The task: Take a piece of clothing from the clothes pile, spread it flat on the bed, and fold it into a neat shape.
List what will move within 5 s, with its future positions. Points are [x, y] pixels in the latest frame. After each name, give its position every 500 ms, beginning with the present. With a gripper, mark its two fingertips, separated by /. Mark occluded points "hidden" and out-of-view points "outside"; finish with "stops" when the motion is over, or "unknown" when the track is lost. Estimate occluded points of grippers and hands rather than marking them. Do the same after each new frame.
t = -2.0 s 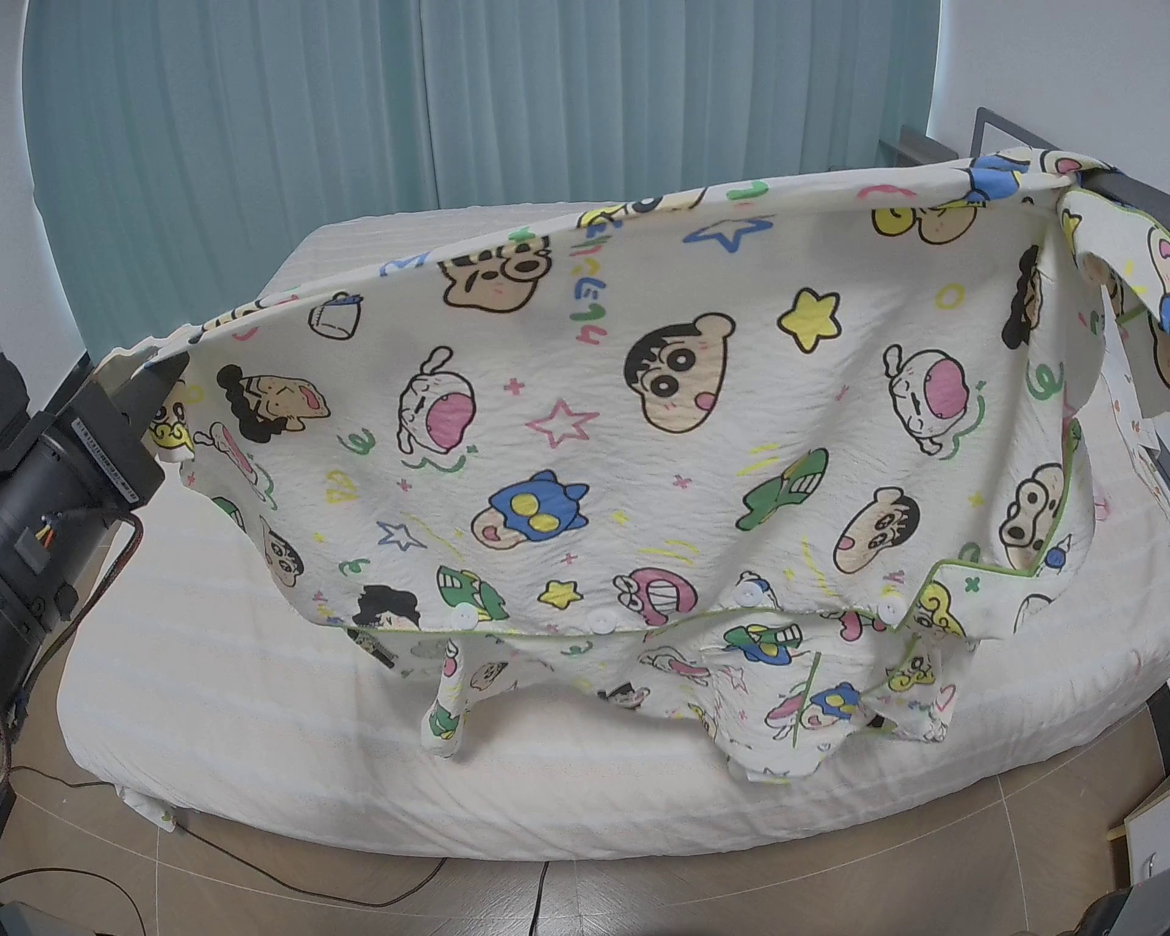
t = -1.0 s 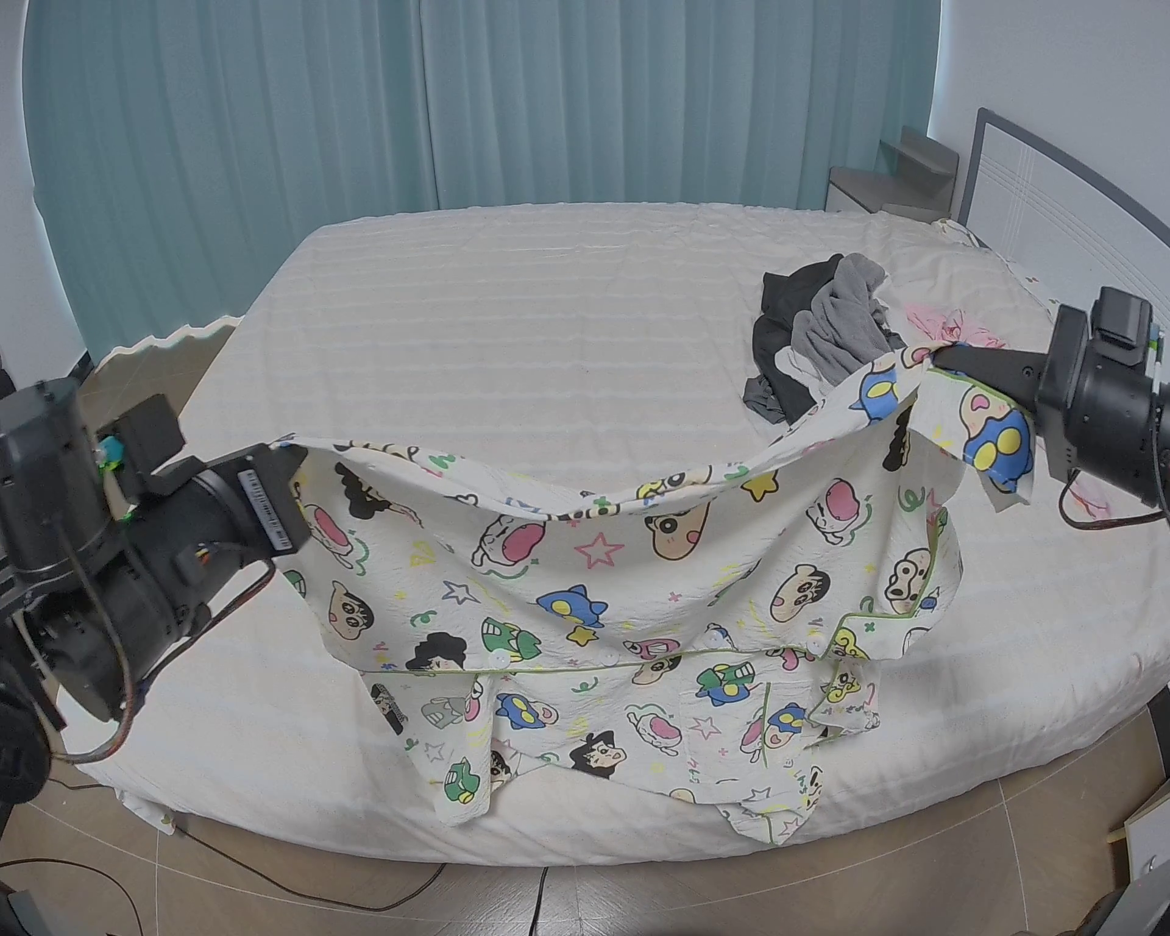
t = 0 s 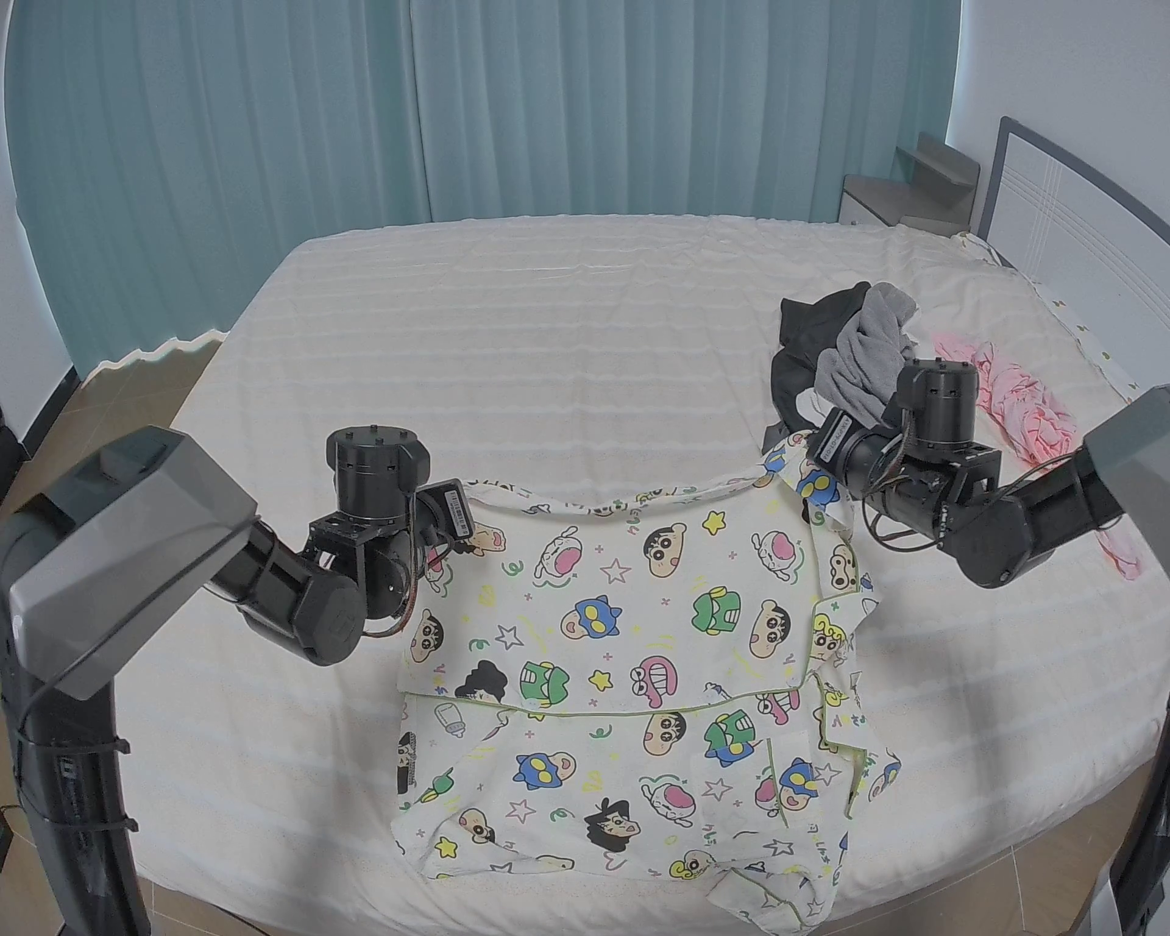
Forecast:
robot's left gripper: [422, 488]/[426, 487] [429, 497]/[435, 495] [347, 464]/[414, 426] [309, 497]/[377, 455] [302, 577]/[353, 508] [293, 683]/[311, 588] stops
robot's right gripper: [811, 432]/[814, 434] [799, 433]/[809, 441] [812, 395]/[865, 442] [853, 390]/[901, 444] [866, 524]/[908, 566] [841, 637]/[874, 663] [825, 626]/[861, 651] [817, 611]/[845, 639] [849, 629]/[850, 630] [867, 618]/[868, 619] [906, 610]/[908, 611]

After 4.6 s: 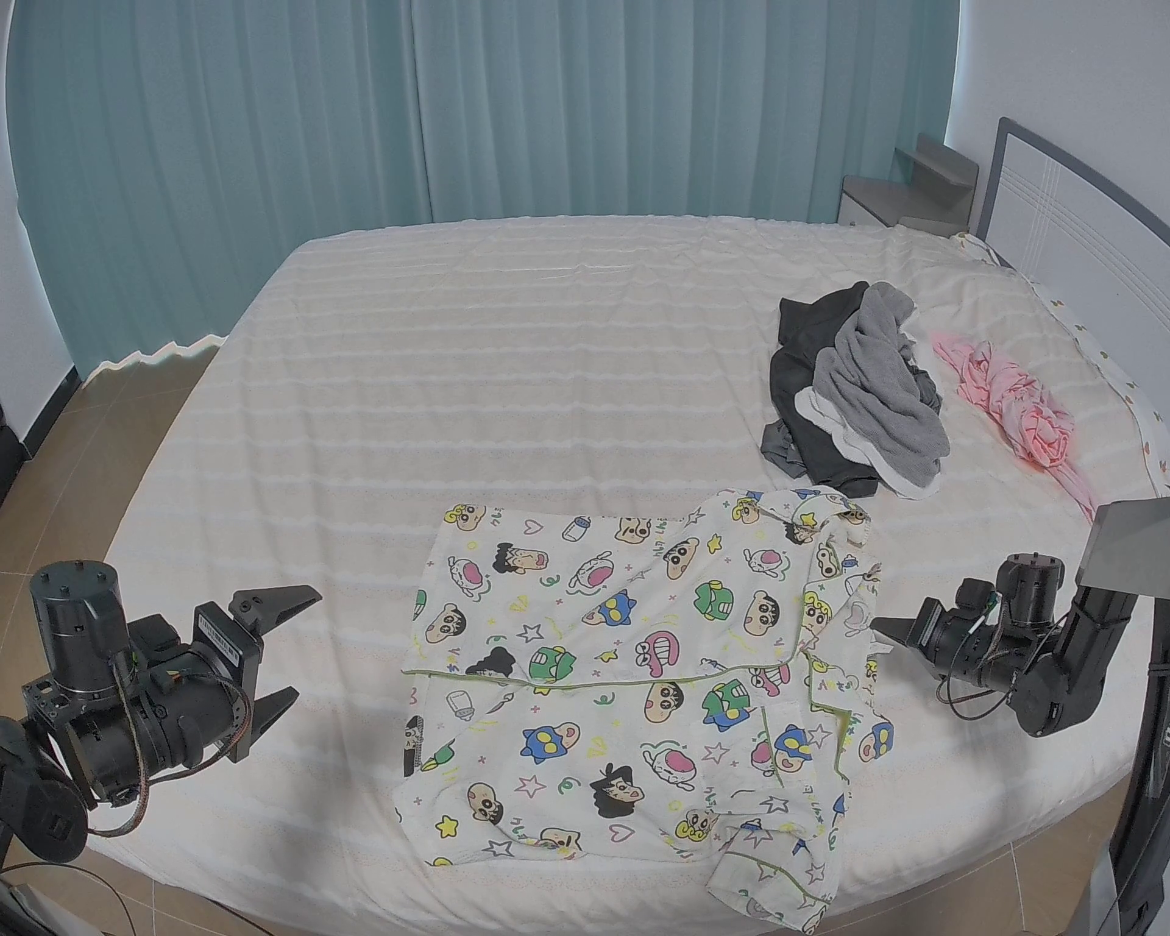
cartoon-print pajama shirt: [653, 689] [656, 689] [660, 689] [664, 689] [664, 689] [664, 689] [666, 689] [681, 687] stops
robot's left gripper: [290, 688]/[307, 594] [289, 687]/[306, 593] [289, 688]/[306, 594] [290, 690]/[307, 596] [292, 692]/[311, 600] [293, 693]/[312, 600] [293, 692]/[311, 600] [293, 694]/[312, 601] [294, 696]/[313, 603] [327, 733]/[356, 647] [386, 740]/[441, 679]
robot's right gripper: [874, 614]/[876, 615] [914, 611]/[915, 612] [939, 620]/[940, 621] [937, 631]/[938, 631] [910, 630]/[950, 647] [897, 621]/[928, 643] [915, 634]/[916, 635] [953, 603]/[954, 604] [977, 584]/[979, 586] [956, 569]/[989, 600] [929, 582]/[963, 610]

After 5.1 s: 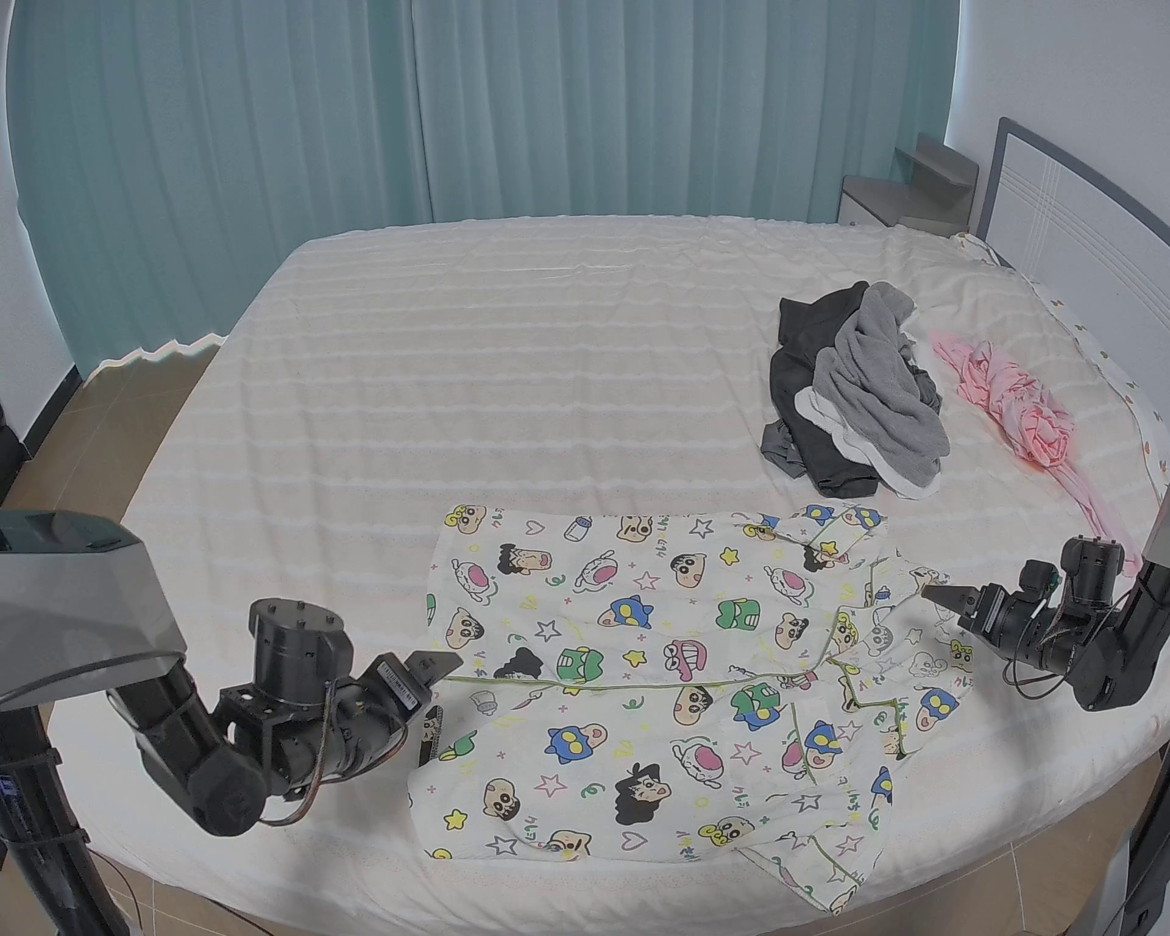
robot's left gripper: [397, 717]/[452, 657] [401, 612]/[457, 559] [410, 552]/[474, 519] [406, 560]/[470, 529] [422, 551]/[486, 521] [449, 544]/[465, 537] [424, 498]/[427, 496] [407, 484]/[413, 481] [367, 544]/[430, 510] [339, 604]/[401, 558] [352, 660]/[400, 584]

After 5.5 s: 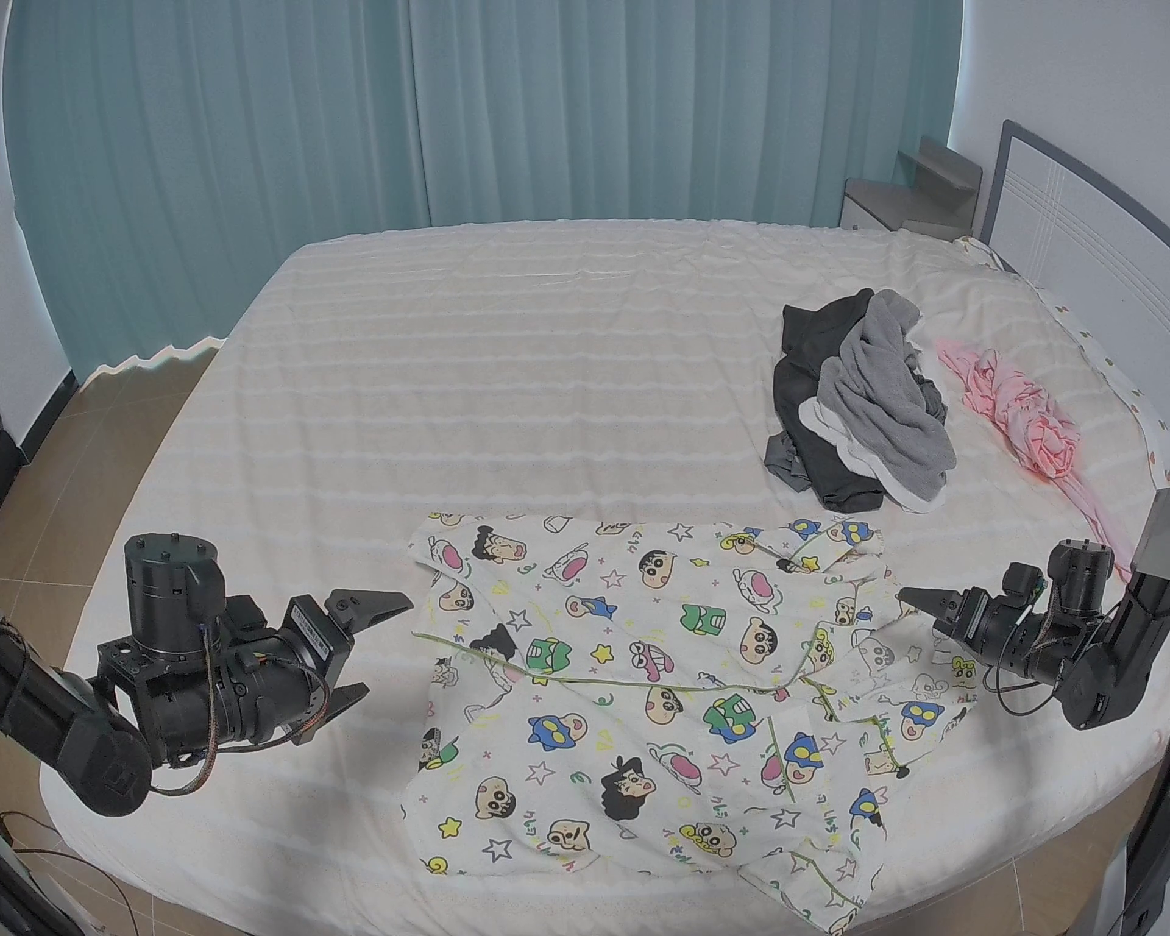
cartoon-print pajama shirt: [673, 698] [677, 736] [678, 754] [678, 757] [678, 757] [678, 757] [678, 757] [678, 757] [683, 748] stops
robot's right gripper: [903, 585]/[937, 614] [890, 565]/[925, 602] [829, 546]/[870, 590] [795, 545]/[838, 595] [783, 501]/[827, 553] [787, 541]/[840, 584] [798, 564]/[851, 606] [775, 535]/[827, 577] [780, 411]/[826, 460] [777, 421]/[826, 467] [852, 494]/[904, 531]

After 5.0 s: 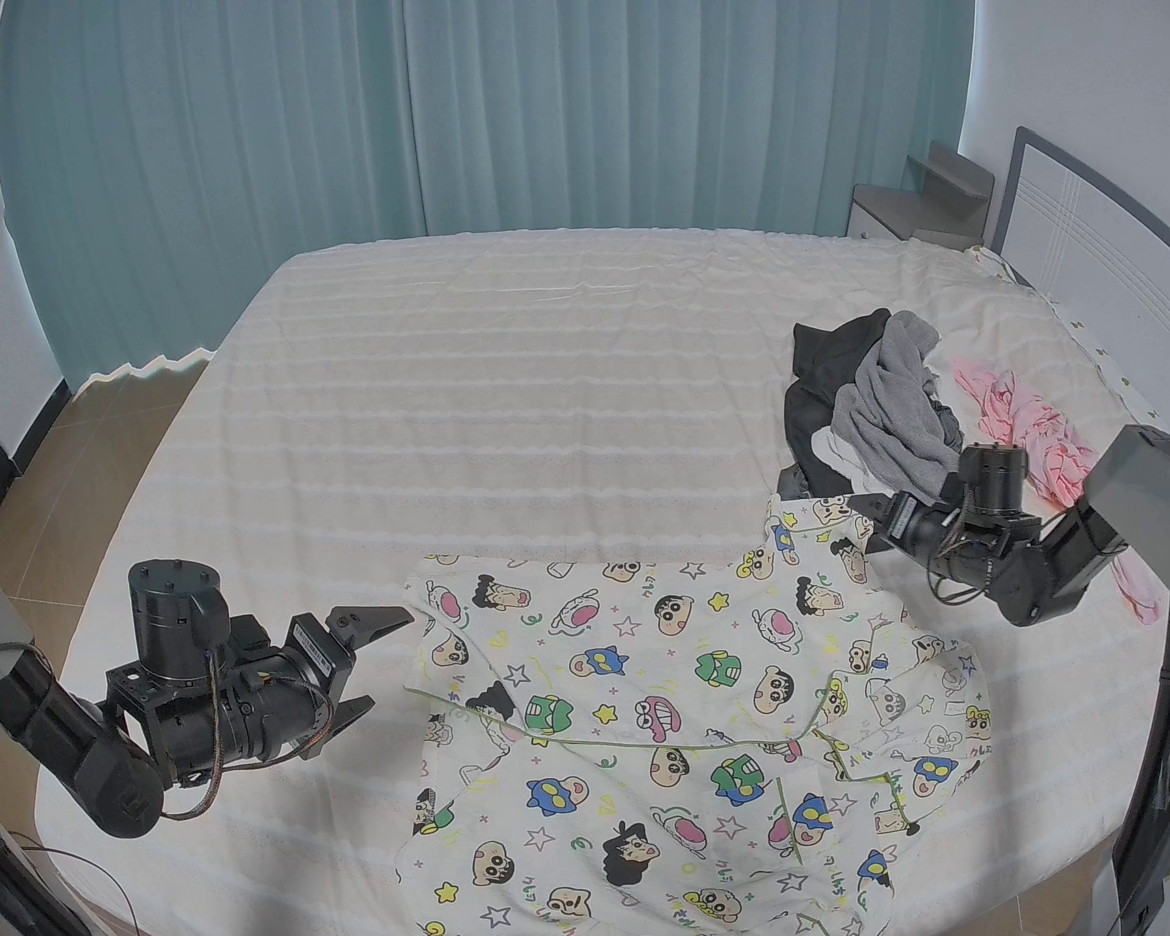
cartoon-print pajama shirt: [684, 746] [684, 746] [684, 746] [685, 743] [685, 741] [684, 740] [684, 735] [680, 690] [675, 641] [673, 618] [673, 618]
robot's left gripper: [368, 696]/[402, 614] [369, 703]/[404, 623] [370, 707]/[406, 628] [370, 707]/[406, 628] [371, 707]/[406, 628] [371, 708]/[406, 628] [377, 713]/[414, 635] [384, 723]/[424, 646] stops
robot's right gripper: [852, 494]/[904, 531] [844, 488]/[895, 521] [810, 507]/[862, 537] [846, 500]/[848, 501] [853, 469]/[855, 470] [838, 457]/[892, 491] [891, 477]/[943, 517] [914, 609]/[965, 645] [873, 724]/[929, 731] [826, 781]/[892, 775] [822, 782]/[858, 776]

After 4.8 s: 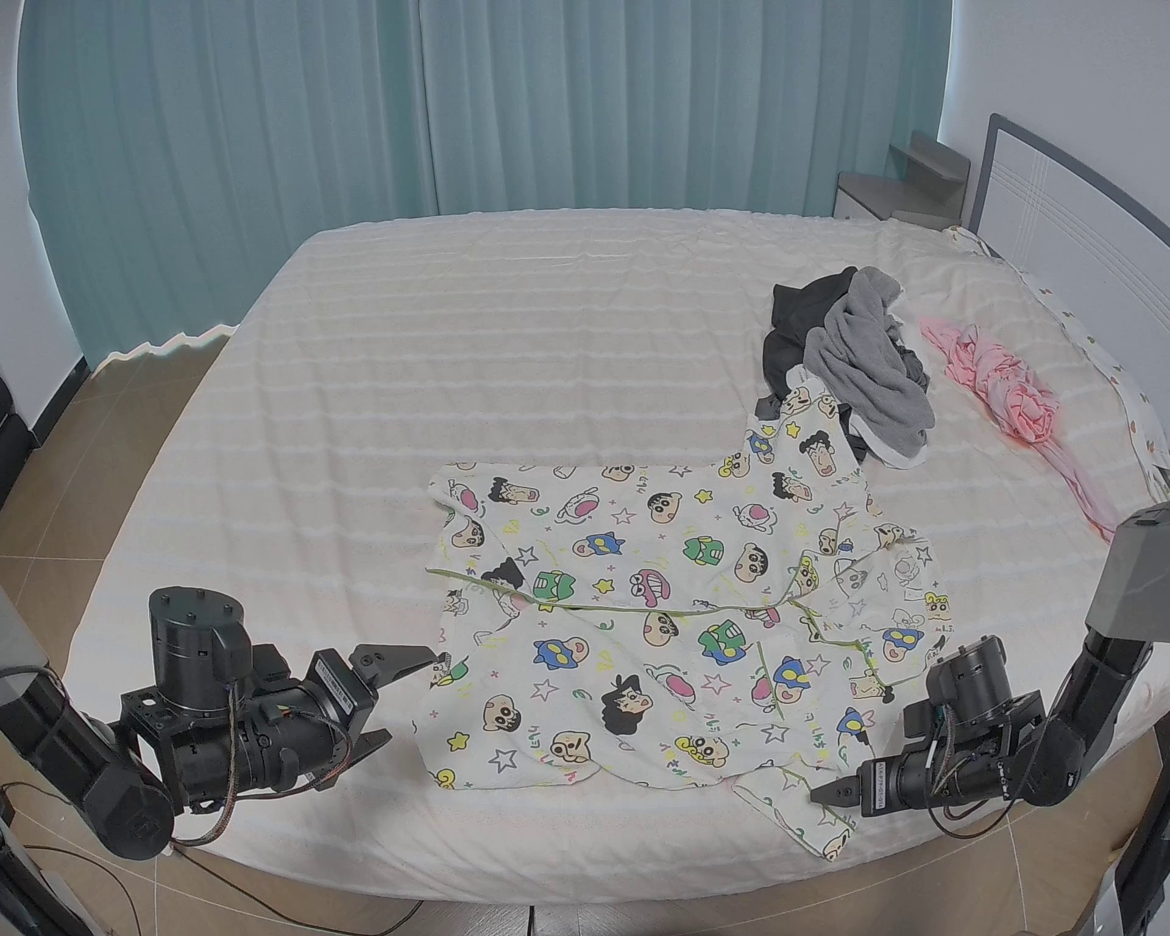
robot's right gripper: [813, 784]/[884, 773] [833, 789]/[836, 788] [876, 778]/[879, 778] [906, 726]/[910, 725] [838, 815]/[915, 773] [870, 770]/[949, 753] [884, 724]/[947, 740] [847, 712]/[898, 758] [836, 711]/[887, 756] [864, 727]/[866, 729] [905, 704]/[908, 706]

